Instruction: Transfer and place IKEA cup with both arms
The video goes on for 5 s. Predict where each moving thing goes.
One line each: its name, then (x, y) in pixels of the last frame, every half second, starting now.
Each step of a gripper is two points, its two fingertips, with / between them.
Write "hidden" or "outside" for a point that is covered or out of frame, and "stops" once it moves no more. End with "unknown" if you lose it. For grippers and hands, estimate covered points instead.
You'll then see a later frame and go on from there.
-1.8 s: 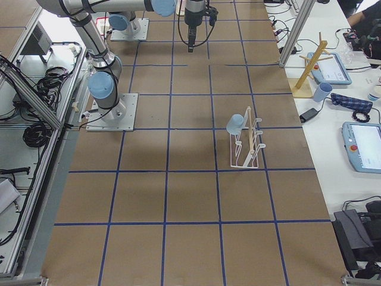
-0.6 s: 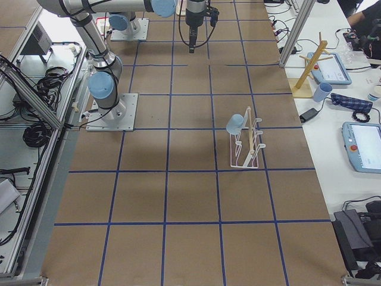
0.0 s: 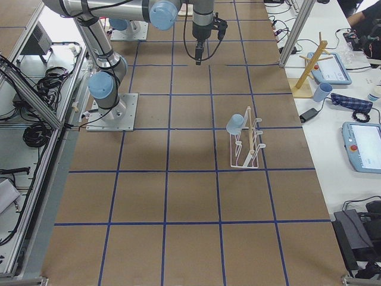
robot's right gripper: (201, 52)/(199, 65) (215, 74)/(214, 88) (225, 96)/(227, 110) (229, 108)/(231, 122) (231, 113)/(234, 127) (235, 113)/(237, 127) (236, 114)/(238, 128) (236, 115)/(239, 128) (237, 116)/(239, 128) (237, 116)/(239, 127) (238, 114)/(240, 124)

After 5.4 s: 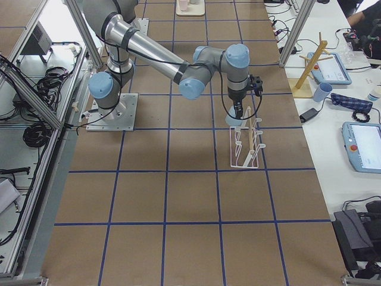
light blue cup: (234, 117) (228, 101) (223, 86) hidden (226, 8) (220, 5) (212, 1) hidden hidden hidden hidden
robot's right gripper: (236, 108)/(238, 118) (233, 101)/(235, 111) (225, 76)/(227, 88) (224, 34)/(222, 49) (229, 11)/(225, 26) (223, 3)/(218, 16) outside/(210, 8) outside/(209, 2) stops

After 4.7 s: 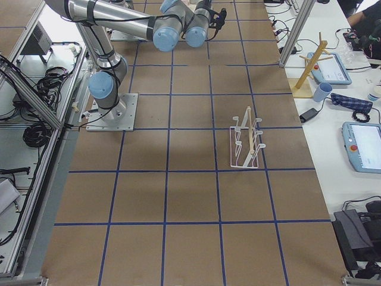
light blue cup: hidden hidden hidden hidden hidden hidden (218, 1) (210, 1) hidden hidden hidden
robot's right gripper: outside outside outside outside outside/(207, 3) outside/(207, 6) (213, 5)/(206, 24) (209, 34)/(203, 53) (202, 53)/(197, 68) (197, 52)/(193, 64) (191, 42)/(188, 54)

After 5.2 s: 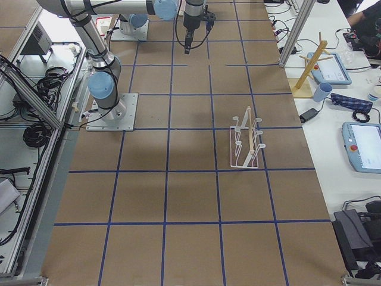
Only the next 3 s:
robot's left gripper: (202, 1)/(202, 2) (200, 3)/(200, 5) outside outside outside outside outside

